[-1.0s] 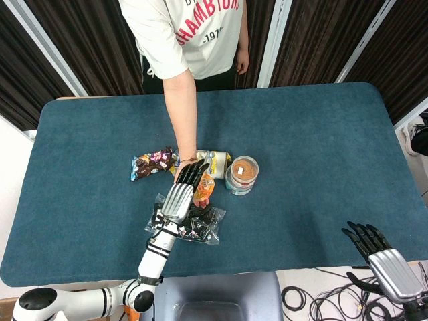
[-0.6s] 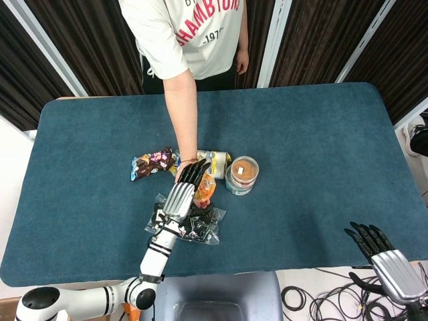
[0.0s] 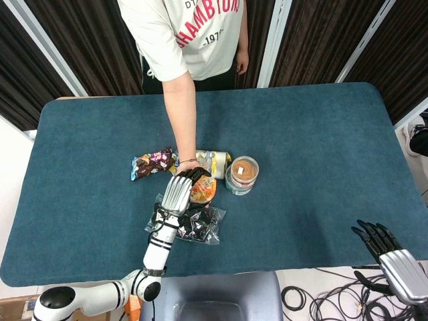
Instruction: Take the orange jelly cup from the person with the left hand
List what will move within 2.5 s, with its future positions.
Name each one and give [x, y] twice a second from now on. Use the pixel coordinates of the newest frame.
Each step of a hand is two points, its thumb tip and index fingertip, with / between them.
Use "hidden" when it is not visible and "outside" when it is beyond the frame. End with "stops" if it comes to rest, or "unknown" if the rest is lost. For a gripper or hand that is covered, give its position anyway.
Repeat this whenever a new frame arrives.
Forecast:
orange jelly cup: [203, 189] [192, 187] [123, 199] [114, 212] [110, 214] [110, 214]
left robot hand: [208, 203]/[211, 175] [196, 203]/[201, 171] [132, 212]/[131, 184] [125, 224]/[122, 196] [119, 234]/[108, 192] [83, 259]/[73, 215]
human hand on the left: [174, 194]/[201, 209] [170, 195]/[199, 210] [169, 195]/[199, 209] [167, 193]/[198, 207] [165, 191]/[196, 205] [160, 188]/[190, 202]

